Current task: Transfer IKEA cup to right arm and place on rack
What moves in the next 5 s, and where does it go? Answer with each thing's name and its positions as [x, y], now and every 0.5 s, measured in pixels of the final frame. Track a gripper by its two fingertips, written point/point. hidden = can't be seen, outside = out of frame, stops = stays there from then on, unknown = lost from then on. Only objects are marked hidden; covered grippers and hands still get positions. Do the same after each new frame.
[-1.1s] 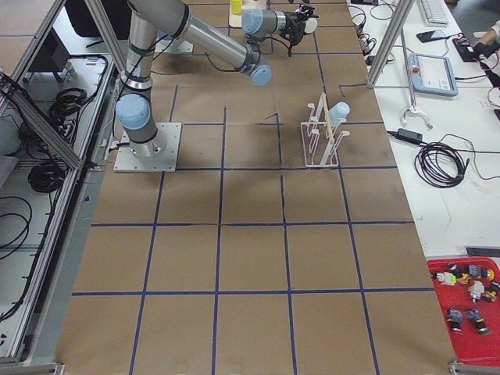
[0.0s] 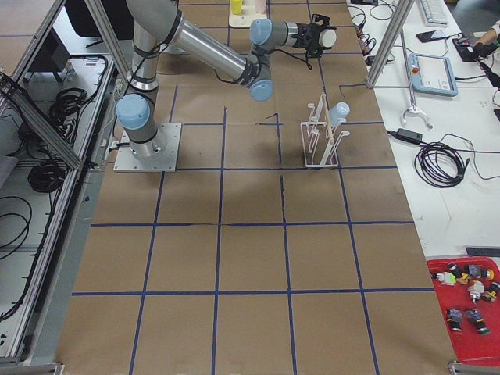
white cup: [327, 39] [339, 59] [347, 85] [353, 108] [356, 120] [351, 125] [347, 131] [342, 139] stops
robot's left gripper: outside/[325, 1] outside/[311, 3] outside/[279, 1] outside stops
robot's right gripper: [336, 30]/[332, 48] [348, 48]/[348, 65] [356, 79]/[358, 93] [364, 102]/[368, 114] [367, 113]/[371, 125] [361, 117]/[365, 129] [358, 119]/[361, 132] [356, 115]/[361, 132] [356, 104]/[362, 122] [335, 86]/[339, 104] [293, 72]/[296, 90]

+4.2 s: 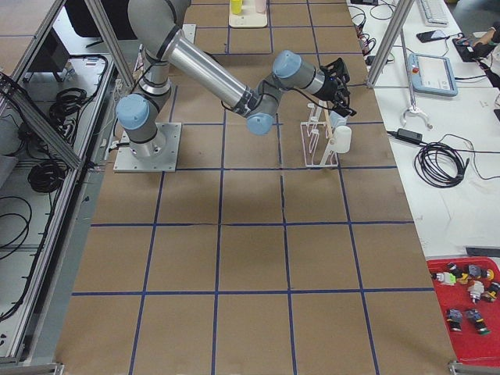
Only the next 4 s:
robot's right gripper: [349, 94]/[354, 113] [316, 79]/[320, 97] [273, 68]/[276, 86] [250, 51]/[252, 69] [244, 56]/[246, 72] stops

